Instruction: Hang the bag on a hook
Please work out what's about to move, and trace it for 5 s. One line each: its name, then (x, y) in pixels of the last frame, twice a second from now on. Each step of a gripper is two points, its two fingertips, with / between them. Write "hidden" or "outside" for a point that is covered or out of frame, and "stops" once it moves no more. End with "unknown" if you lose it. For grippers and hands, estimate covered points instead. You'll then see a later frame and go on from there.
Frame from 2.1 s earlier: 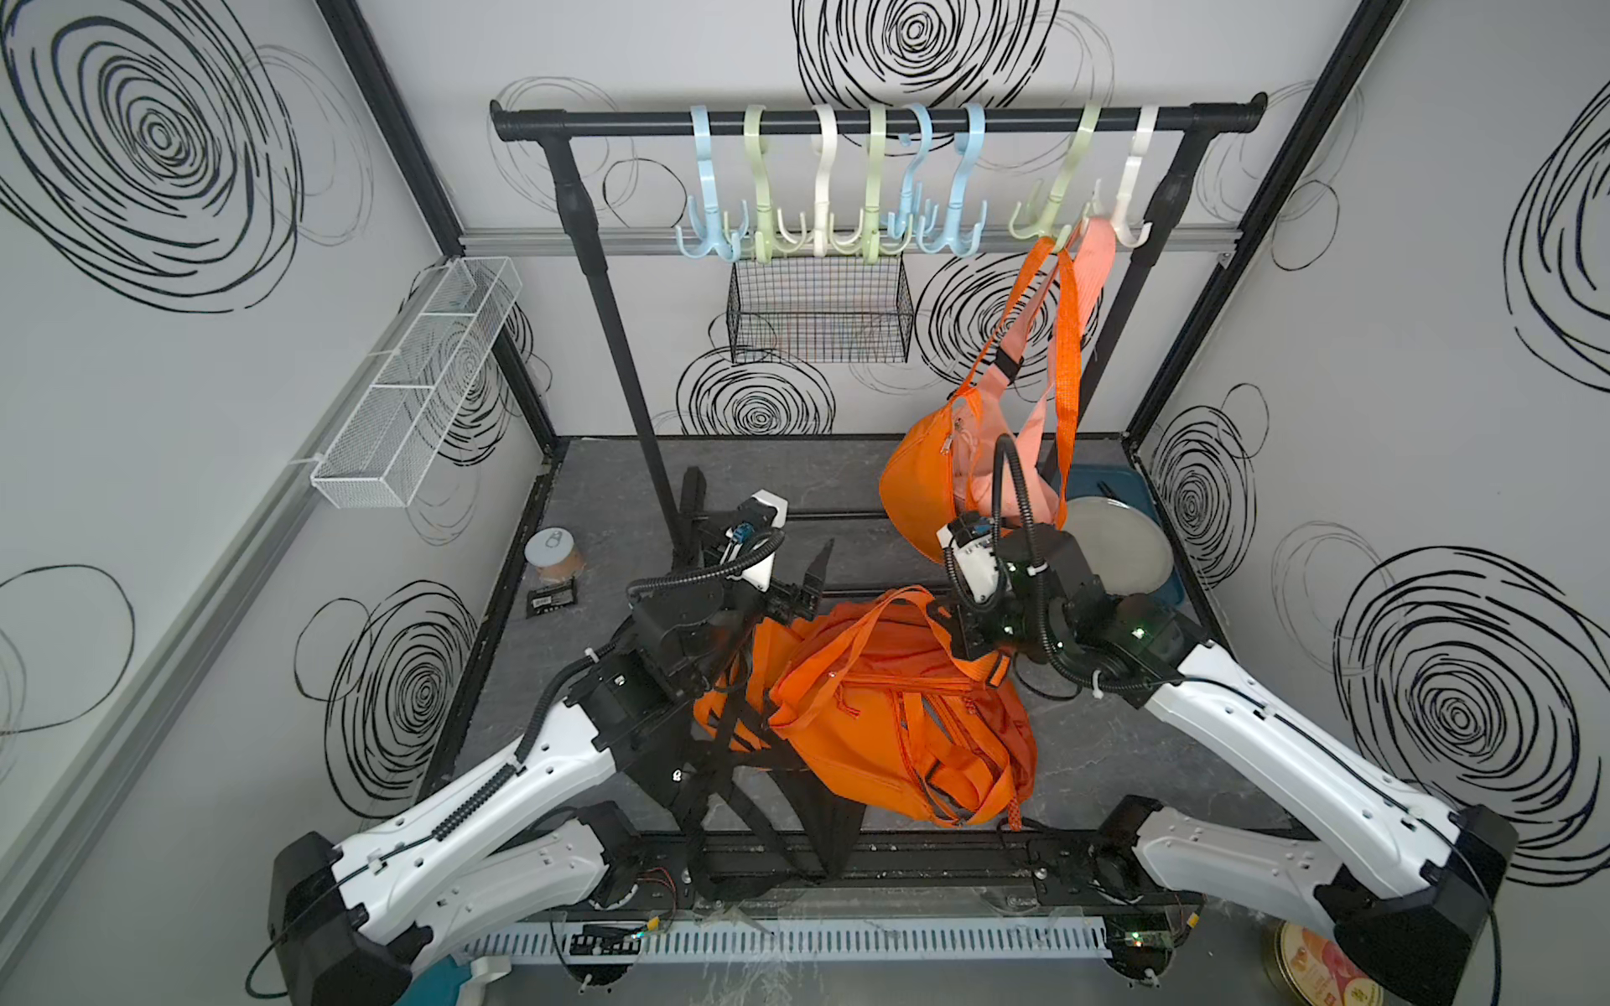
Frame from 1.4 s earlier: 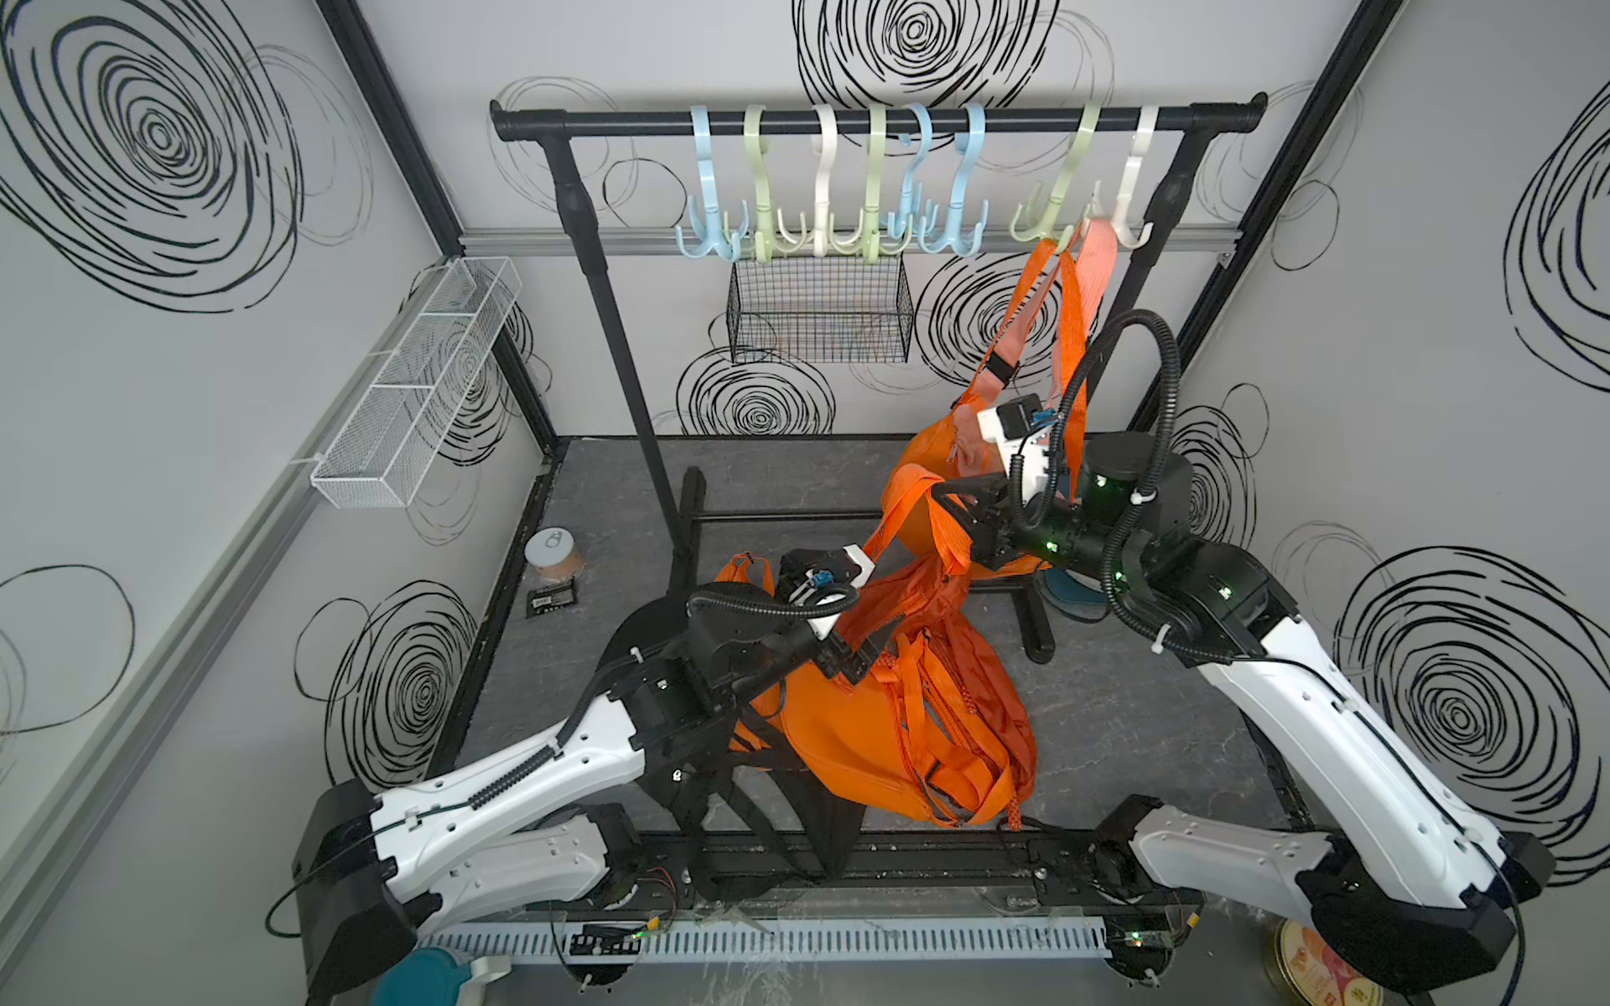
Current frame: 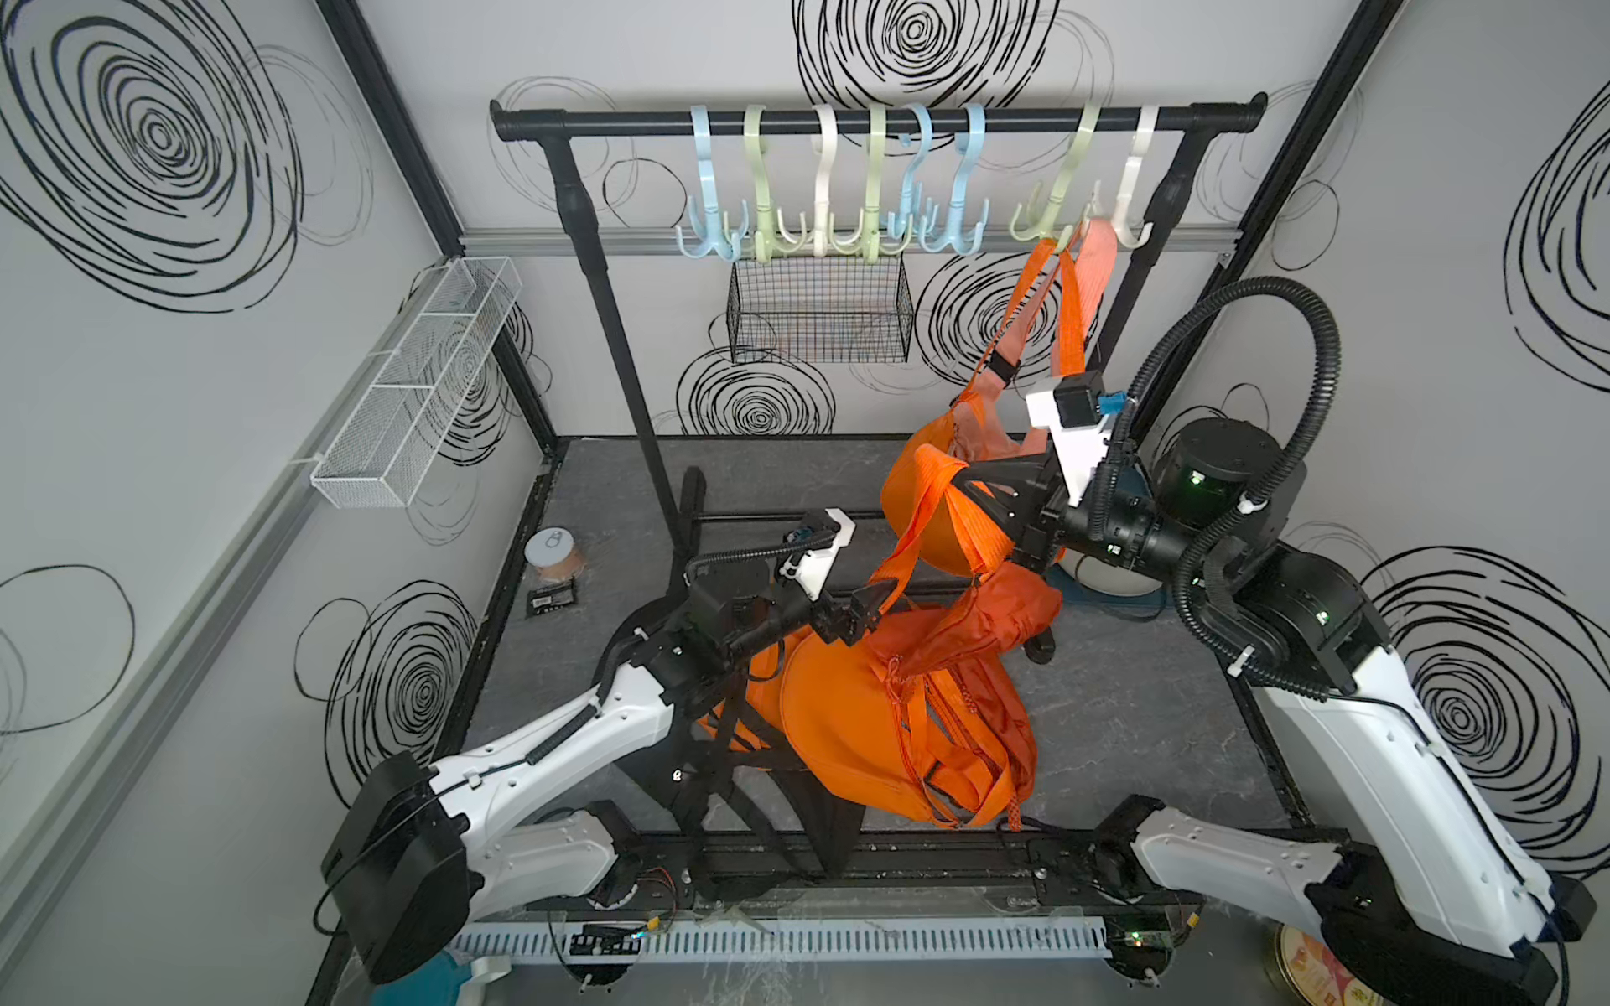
dark orange waist bag: (963, 594) (938, 594) (966, 523) (987, 427) (996, 396) (990, 410) (979, 427) (983, 437) (975, 432) stops
light blue hook: (958, 199) (958, 199) (958, 199) (958, 199) (958, 199) (955, 196) (966, 190) (1006, 189) stops
robot's left gripper: (850, 538)/(896, 584) (878, 562)/(905, 599) (890, 536)/(892, 538) (930, 393)/(932, 394) (956, 332)/(959, 333) (948, 353)/(950, 354) (941, 389)/(943, 390) (939, 381)/(945, 384) (874, 382)/(940, 420) (750, 469)/(825, 495) (694, 507)/(773, 520)
robot's right gripper: (950, 476)/(951, 475) (949, 478)/(950, 476) (1009, 388)/(1010, 387) (1046, 249)/(1047, 249) (1021, 218)/(1021, 218) (1000, 250)/(1001, 250) (1000, 287)/(1001, 287) (1041, 309)/(1041, 309) (1039, 324)/(1050, 326) (1047, 357)/(1088, 352) (914, 634)/(947, 620)

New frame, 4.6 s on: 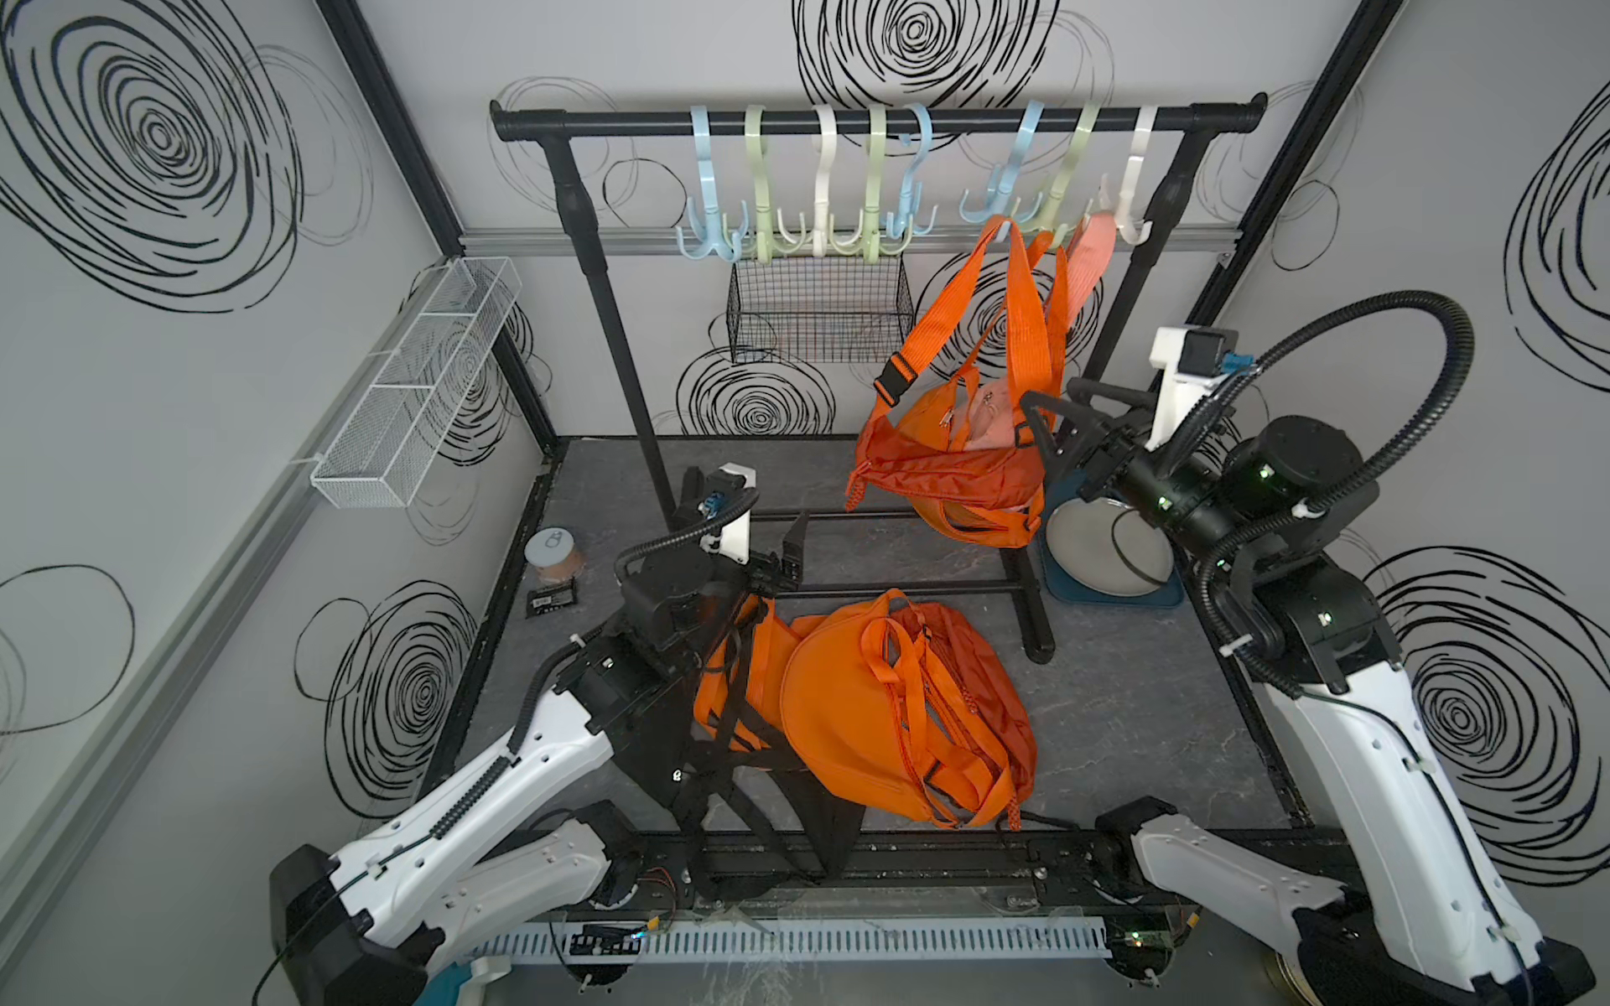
bright orange crescent bag: (870, 712) (870, 712) (870, 712) (870, 712) (868, 702) (861, 671) (855, 662) (856, 656) (863, 636) (884, 567) (903, 501)
robot's left gripper: (729, 489)/(804, 512) (692, 507)/(771, 520) (696, 507)/(776, 522) (697, 507)/(776, 523) (702, 507)/(781, 524) (771, 518)/(839, 557) (848, 532)/(903, 586) (853, 504)/(904, 548) (874, 508)/(876, 510) (910, 411)/(911, 412) (955, 350)/(957, 351)
robot's right gripper: (1024, 396)/(1068, 384) (910, 681)/(943, 670) (908, 700)/(931, 700) (916, 683)/(919, 683) (911, 655)/(912, 655) (911, 533)/(911, 532) (901, 517)/(902, 517) (912, 510)/(912, 509) (964, 462)/(964, 461) (988, 304)/(988, 303) (979, 222)/(980, 222)

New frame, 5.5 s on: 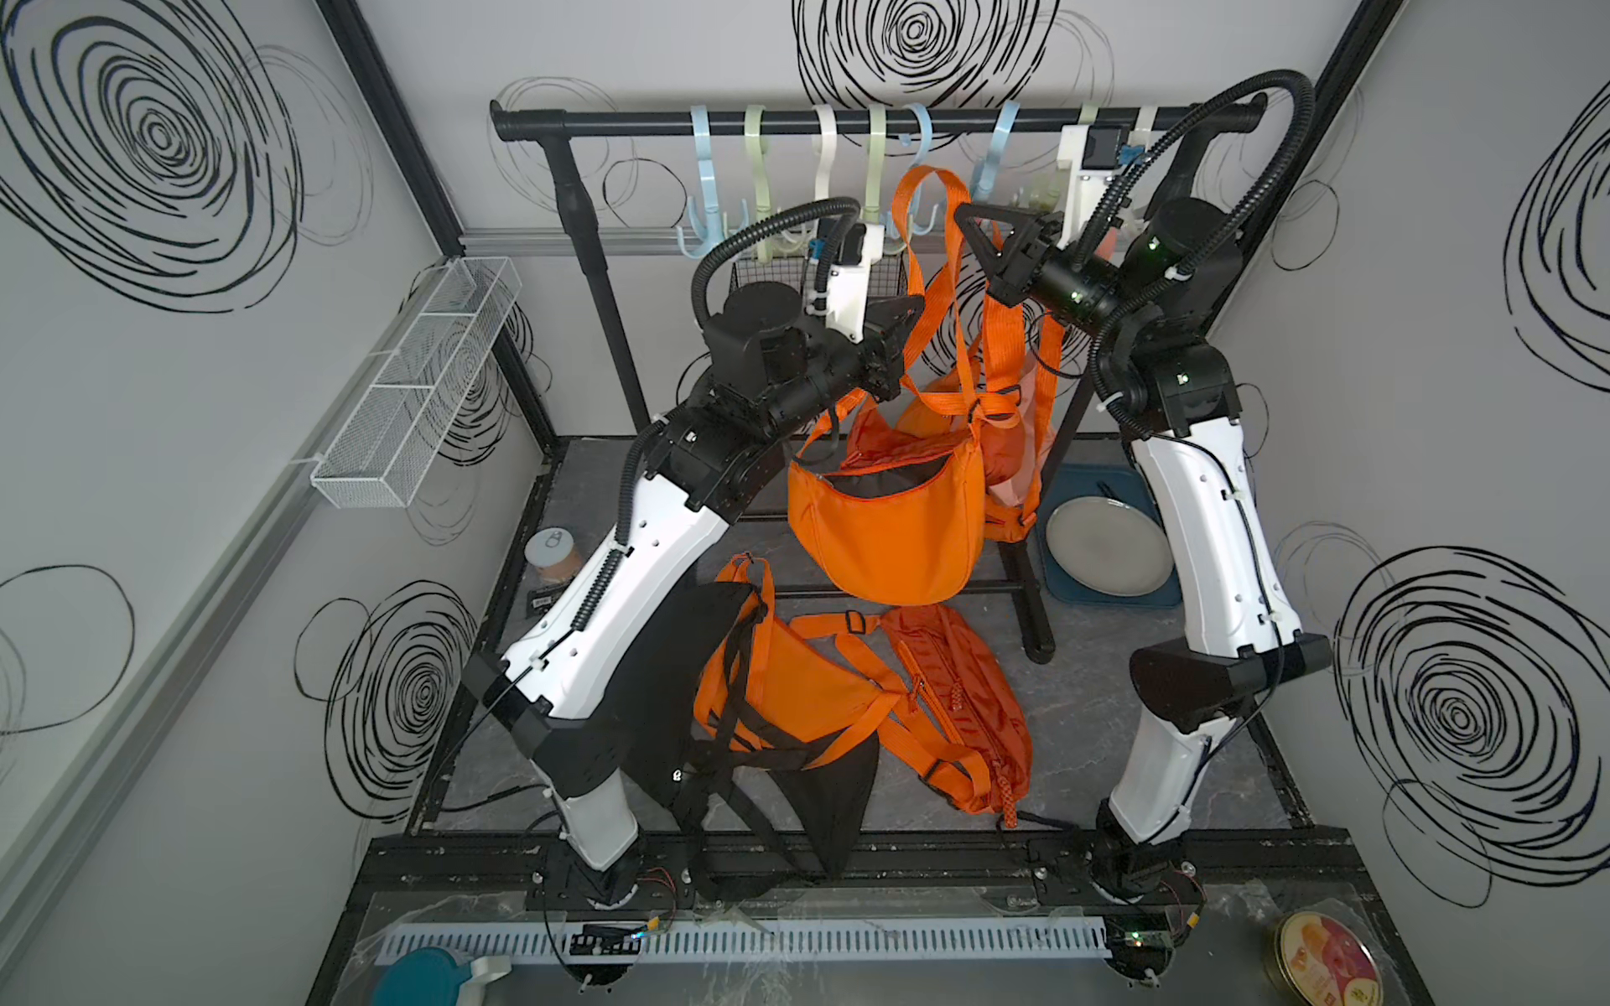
bright orange crescent bag: (896, 478) (896, 483) (905, 494) (915, 506) (916, 510) (908, 499) (922, 510) (924, 511) (923, 508) (937, 510) (942, 509)
light blue hook: (911, 191) (911, 186) (922, 185) (934, 184) (943, 184) stops
light green hook: (870, 199) (870, 199) (883, 198) (896, 197) (907, 196) stops
robot's left gripper: (923, 303)/(925, 304) (941, 335)/(942, 335) (940, 341)/(942, 342) (956, 332)/(958, 333) (977, 324)/(979, 324) (1000, 337)/(1002, 338) (997, 323)/(999, 324) (997, 328)/(999, 328) (995, 317)/(997, 317) (1007, 309)/(1009, 310) (1020, 306)/(1022, 307)
robot's right gripper: (962, 209)/(962, 209) (952, 217)/(952, 217) (945, 269)/(946, 269) (963, 258)/(964, 258) (967, 254)/(968, 254) (960, 269)/(960, 268) (963, 259)/(963, 259) (972, 278)/(973, 278) (977, 275)/(977, 274) (986, 265)/(986, 265) (992, 254)/(992, 254)

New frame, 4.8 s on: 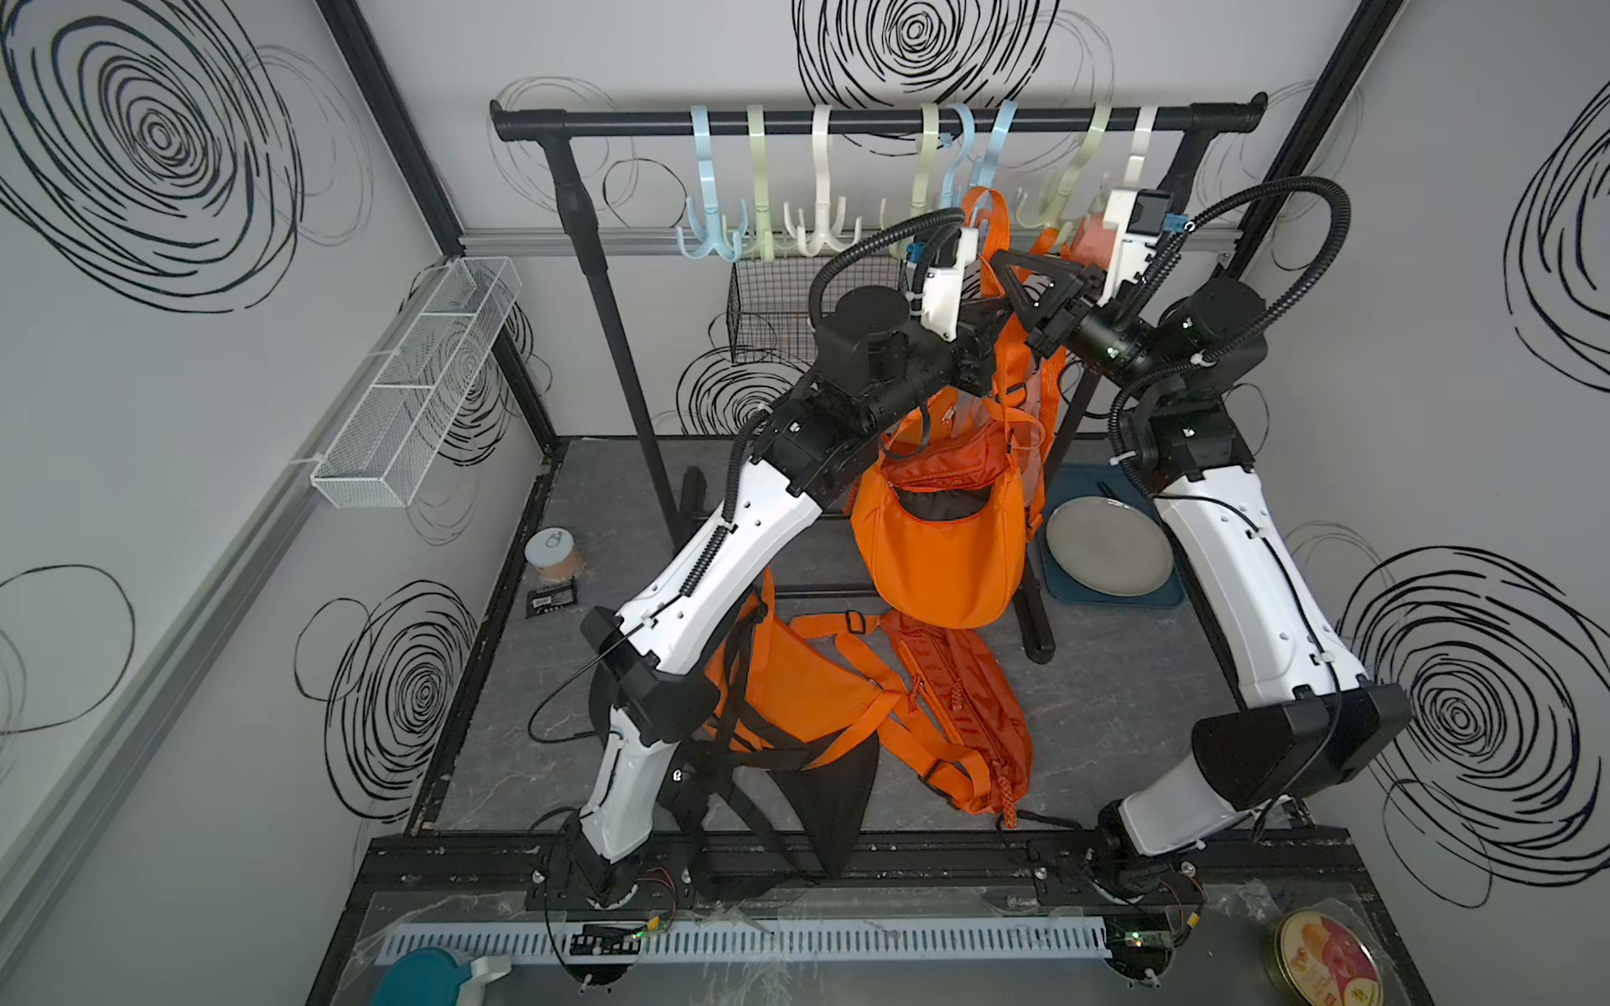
light blue hook: (989, 179) (989, 179) (989, 179) (989, 179) (990, 179) (1006, 179) (1037, 179) stops
light blue hook: (951, 184) (951, 184) (961, 184) (963, 181) (966, 181) (991, 184) (1021, 186) stops
light green hook: (916, 196) (918, 196) (918, 196) (918, 196) (920, 196) (934, 197) (970, 199) stops
robot's left gripper: (1015, 304)/(1017, 305) (1023, 315)/(1025, 315) (1015, 329)/(1017, 329) (1003, 317)/(1005, 318) (995, 328)/(997, 328) (963, 327)/(1012, 343) (907, 338)/(983, 376) (910, 268)/(977, 287) (908, 233)/(952, 238) (867, 282)/(942, 296) (810, 398)/(887, 428)
robot's right gripper: (992, 258)/(992, 258) (988, 253)/(989, 252) (979, 268)/(979, 268) (978, 246)/(979, 246) (964, 277)/(965, 277) (1005, 297)/(1006, 297) (1047, 298)/(1048, 298) (1031, 304)/(1031, 304) (1024, 306)/(1024, 306) (1046, 305)/(1054, 306) (1005, 407)/(1034, 396)

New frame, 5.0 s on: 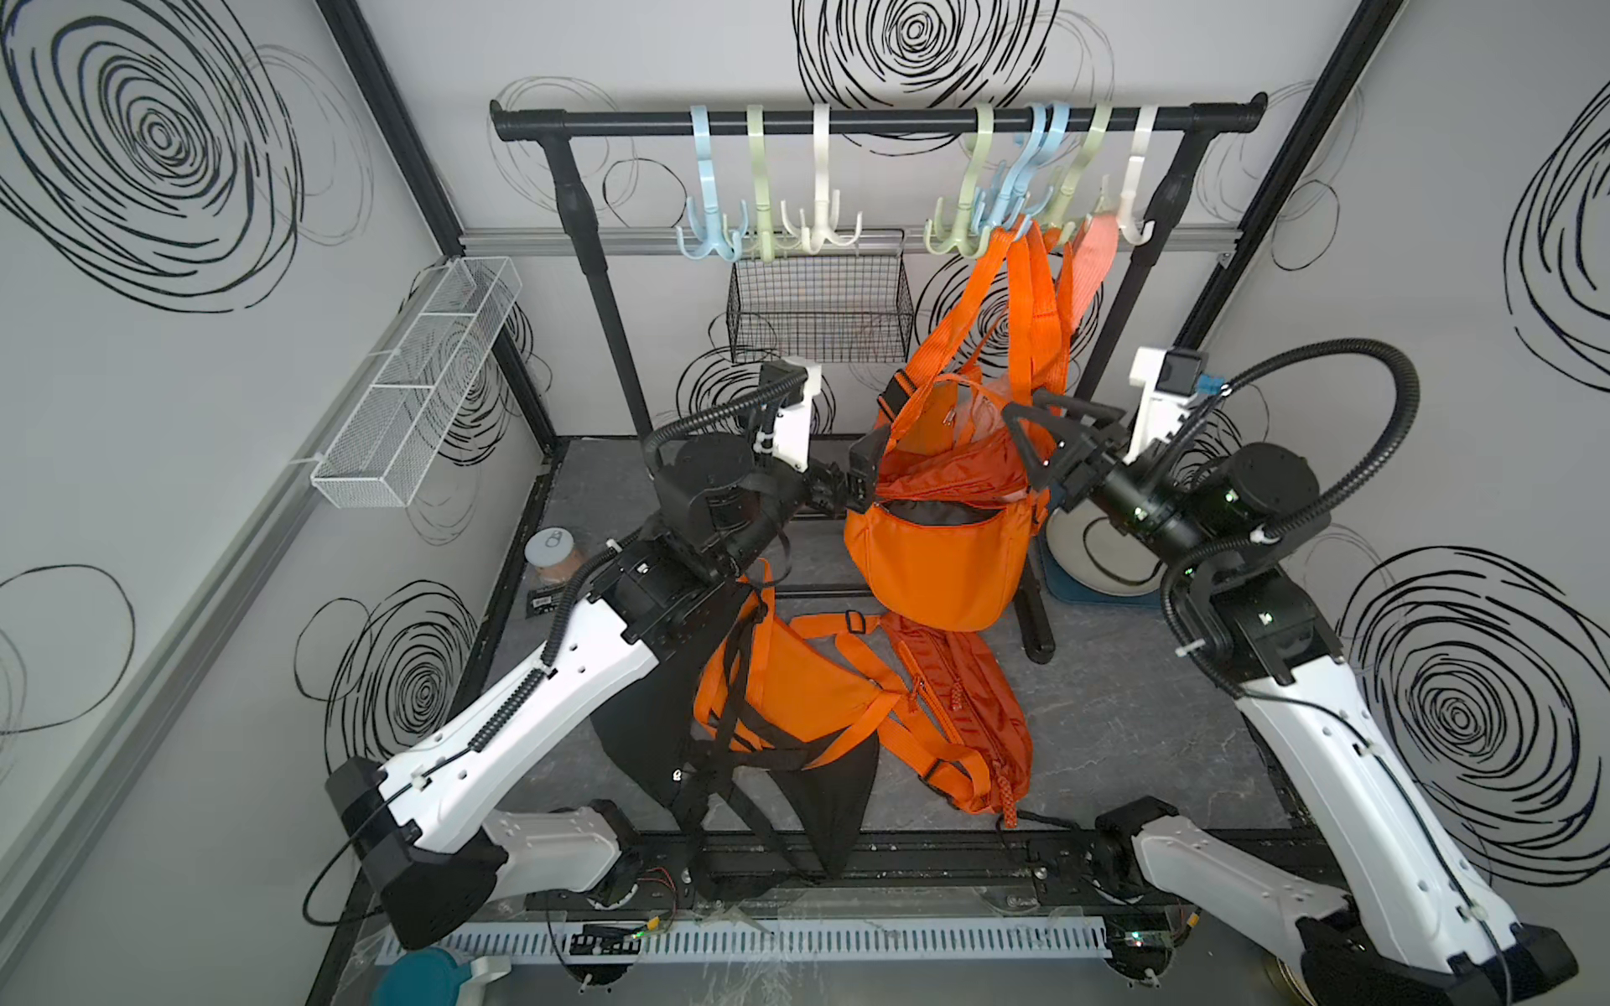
black crescent bag: (674, 709) (674, 709) (674, 709) (674, 709) (675, 709) (682, 706) (716, 695) (747, 704) (772, 699) (906, 578) (925, 494)
robot's left gripper: (810, 398)/(887, 428) (729, 517)/(803, 539) (654, 512)/(736, 510) (627, 515)/(711, 505) (625, 514)/(710, 504) (685, 503)/(766, 521) (769, 517)/(833, 568) (788, 524)/(833, 565) (811, 533)/(819, 540) (884, 413)/(886, 415) (944, 316)/(946, 317)
robot's right gripper: (1005, 407)/(1034, 396) (883, 710)/(908, 689) (790, 718)/(810, 689) (769, 741)/(782, 719) (781, 742)/(782, 741) (807, 639)/(808, 639) (839, 557)/(840, 557) (841, 566)/(841, 565) (878, 538)/(879, 537) (951, 354)/(952, 353) (995, 211)/(996, 210)

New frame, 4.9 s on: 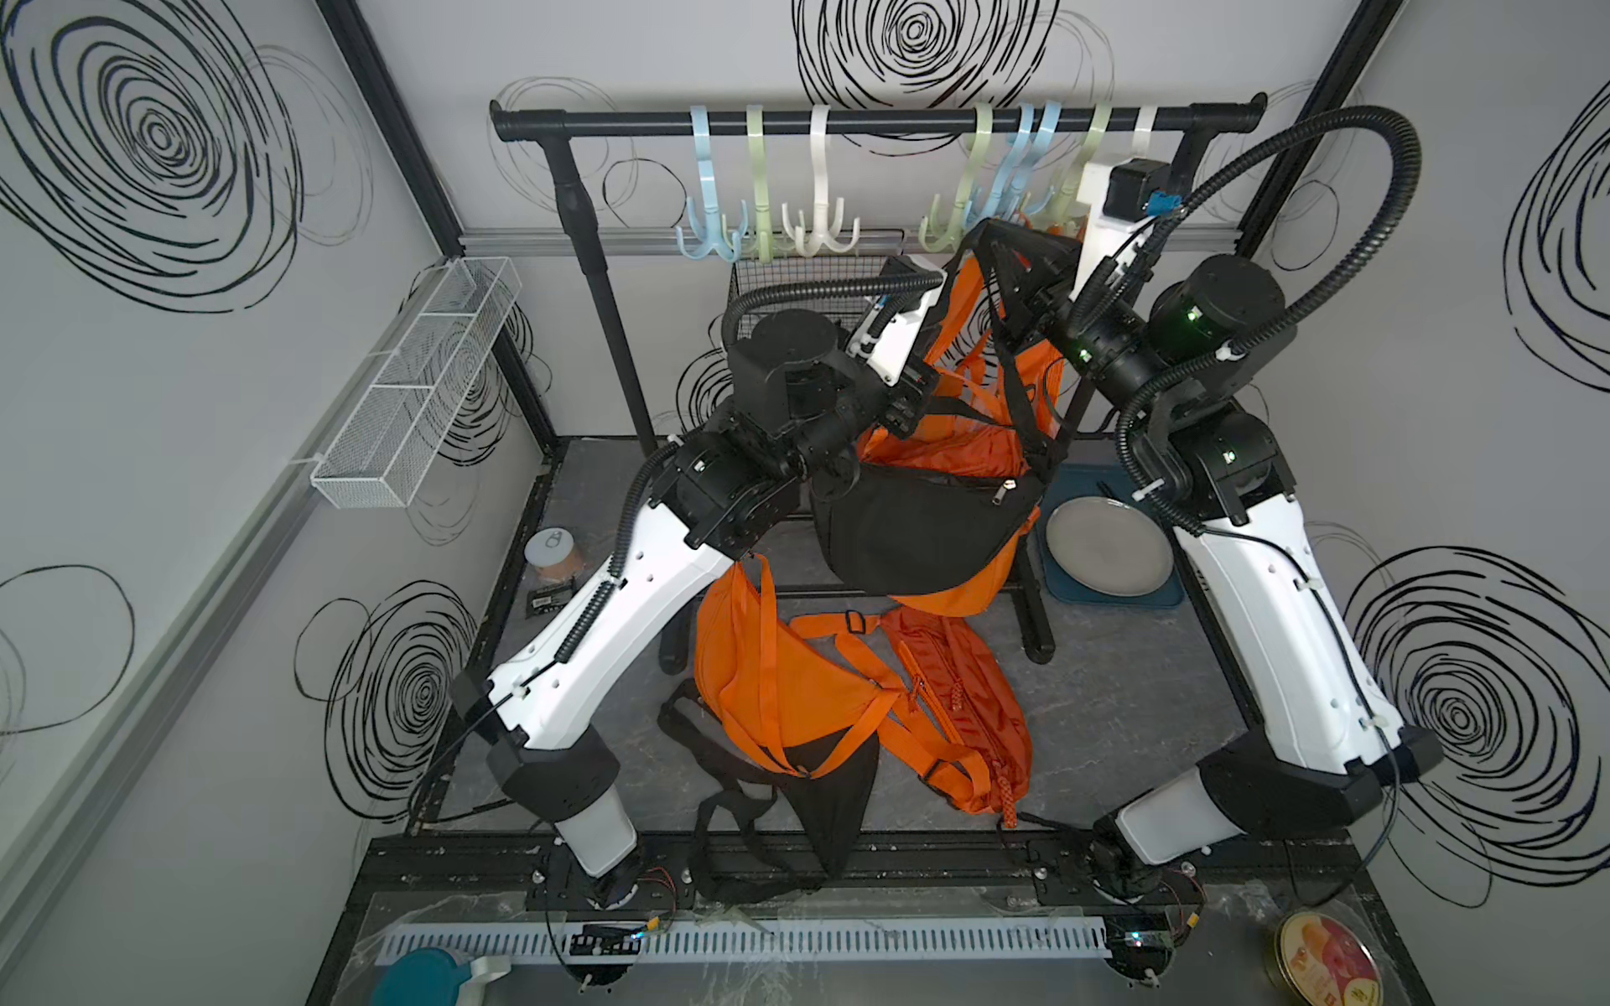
bright orange crescent bag: (943, 508) (941, 506) (935, 504) (930, 502) (926, 500) (924, 500) (915, 494) (903, 489) (911, 496) (903, 503) (896, 468)
black crescent bag: (926, 498) (923, 478) (918, 475) (912, 472) (908, 470) (900, 479) (888, 474) (873, 471) (907, 502) (888, 493) (870, 453)
light blue hook: (999, 186) (999, 186) (998, 186) (997, 186) (996, 186) (994, 186) (984, 184) (969, 186) (964, 186) stops
light green hook: (966, 196) (966, 196) (963, 194) (961, 193) (958, 191) (948, 191) (924, 191) stops
robot's left gripper: (937, 329)/(939, 330) (928, 307)/(930, 309) (935, 288)/(937, 289) (921, 282)/(923, 283) (898, 286)/(901, 287) (889, 297)/(890, 298) (866, 291)/(868, 292) (871, 293)/(917, 310) (864, 354)/(935, 390) (776, 408)/(856, 438) (681, 517)/(761, 528)
robot's right gripper: (988, 229)/(989, 229) (986, 208)/(987, 208) (1013, 195)/(1014, 194) (1007, 204)/(1008, 203) (984, 232)/(985, 231) (969, 237)/(980, 234) (938, 329)/(965, 319) (891, 452)/(918, 437) (931, 461)/(969, 437) (972, 467)/(1025, 452) (915, 626)/(968, 601)

